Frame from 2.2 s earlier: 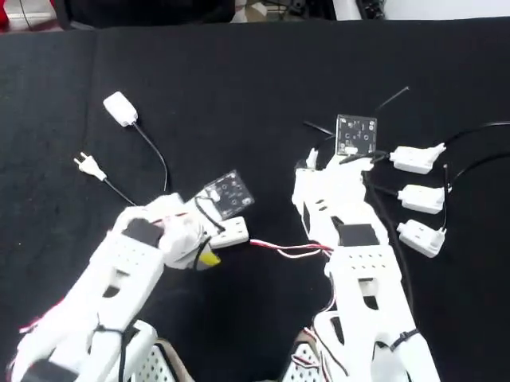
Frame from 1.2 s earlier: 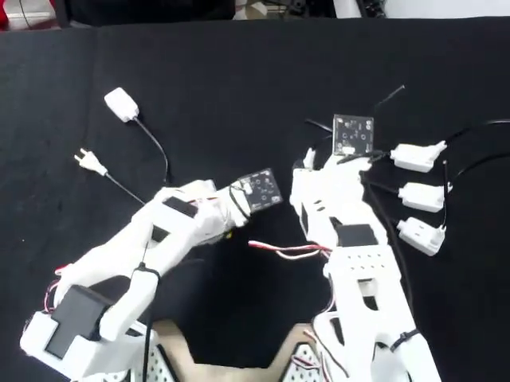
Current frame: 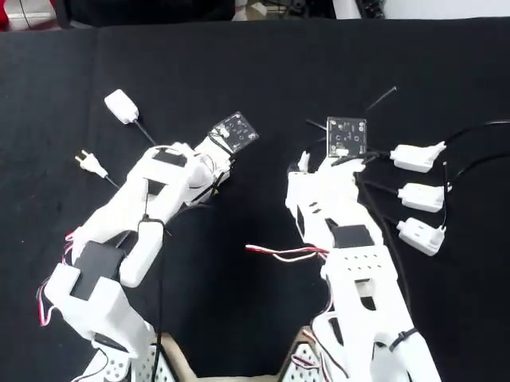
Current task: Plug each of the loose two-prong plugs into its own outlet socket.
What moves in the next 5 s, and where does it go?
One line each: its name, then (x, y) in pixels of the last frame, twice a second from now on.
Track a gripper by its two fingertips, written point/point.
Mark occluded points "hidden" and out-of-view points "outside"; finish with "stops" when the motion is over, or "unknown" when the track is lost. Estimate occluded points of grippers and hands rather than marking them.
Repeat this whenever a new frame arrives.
white two-prong plug with black cord: (304, 164) (300, 166) (246, 153) (212, 156) (212, 153) (219, 149) (219, 151) (215, 154) hidden hidden (230, 149)
left gripper: (207, 166)/(222, 182) (194, 158)/(216, 173) (114, 179)/(150, 187) (90, 209)/(131, 216) (88, 215)/(130, 222) stops
right gripper: (294, 166)/(312, 166) (292, 169)/(309, 168) (238, 159)/(255, 152) (205, 160)/(221, 151) (204, 156)/(221, 148) (210, 151)/(227, 145) (211, 153)/(228, 148) (207, 159)/(223, 152) (206, 163)/(222, 155) (208, 163)/(224, 154) (216, 160)/(232, 151)

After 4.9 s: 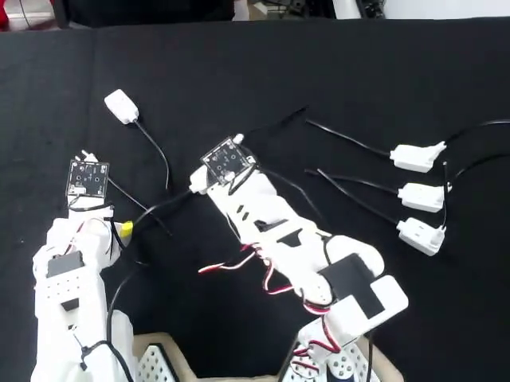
white two-prong plug with black cord: (230, 149) (230, 149) (229, 148) (228, 147) (225, 143) (226, 139) (241, 136) (259, 157) (273, 193) hidden (280, 205)
right gripper: (216, 161)/(232, 151) (217, 156)/(233, 152) (218, 152)/(234, 153) (218, 147)/(234, 153) (216, 144)/(232, 149) (218, 139)/(234, 145) (235, 132)/(251, 137) (254, 150)/(269, 153) (260, 188)/(276, 186) (254, 194)/(271, 191) (277, 192)/(301, 189)

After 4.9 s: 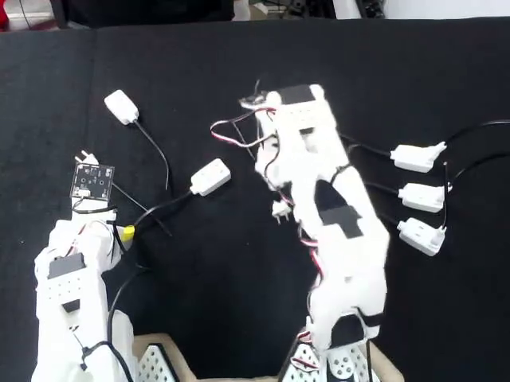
left gripper: (92, 221)/(133, 229) (94, 221)/(135, 229) (95, 225)/(137, 233) (97, 228)/(139, 238) (98, 232)/(141, 242) (97, 231)/(141, 241) (97, 231)/(141, 241) (92, 232)/(137, 241) stops
right gripper: (274, 193)/(296, 191) (288, 186)/(320, 181) (287, 195)/(320, 188) (286, 204)/(320, 195) (285, 213)/(320, 201) (285, 214)/(320, 202) (286, 208)/(320, 197) (277, 213)/(306, 201) (273, 208)/(301, 197) (273, 207)/(297, 198) (273, 206)/(292, 199)

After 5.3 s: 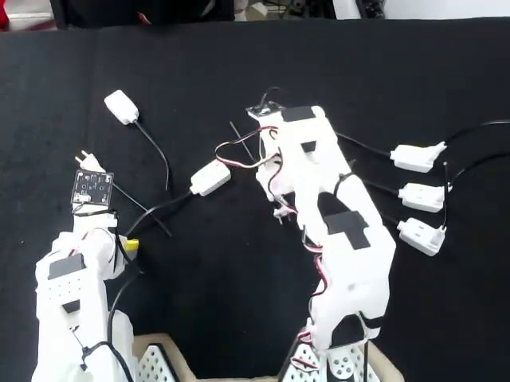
white two-prong plug with black cord: (280, 205) (279, 205) (276, 207) (275, 219) (275, 234) (277, 233) (277, 228) (277, 227) stops
right gripper: (273, 206)/(289, 200) (271, 207)/(286, 200) (268, 207)/(283, 200) (266, 217)/(282, 210) (265, 230)/(282, 223) (263, 227)/(284, 221) (263, 221)/(284, 216) (267, 223)/(286, 217) stops

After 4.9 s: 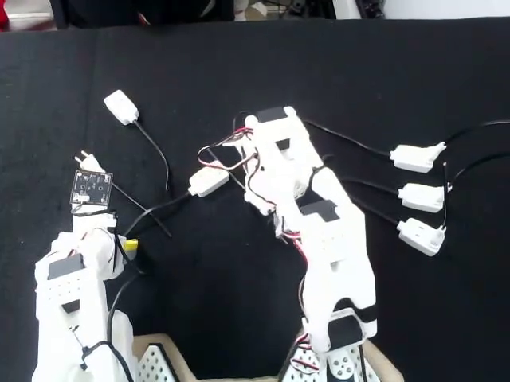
white two-prong plug with black cord: (280, 225) (278, 220) (276, 231) (275, 233) (273, 232) (276, 238) (278, 240) (274, 238) (269, 237) (268, 233) (267, 230)
right gripper: (271, 223)/(288, 216) (271, 219)/(286, 212) (268, 230)/(283, 222) (269, 232)/(284, 224) (282, 225)/(300, 216) (269, 238)/(288, 228) (270, 240)/(286, 231) (263, 240)/(280, 230) (256, 240)/(273, 229) (256, 237)/(272, 226) (258, 233)/(273, 223)

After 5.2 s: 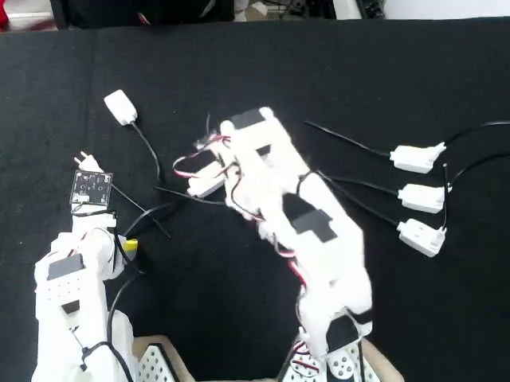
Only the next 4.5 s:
white two-prong plug with black cord: (267, 228) (261, 193) (238, 176) (225, 164) (218, 157) (217, 157) (217, 158) (217, 162) stops
right gripper: (258, 231)/(273, 221) (253, 197)/(269, 189) (230, 181)/(247, 174) (216, 166)/(233, 161) (209, 158)/(226, 153) (208, 156)/(226, 152) (207, 158)/(226, 154) (207, 162)/(226, 158) stops

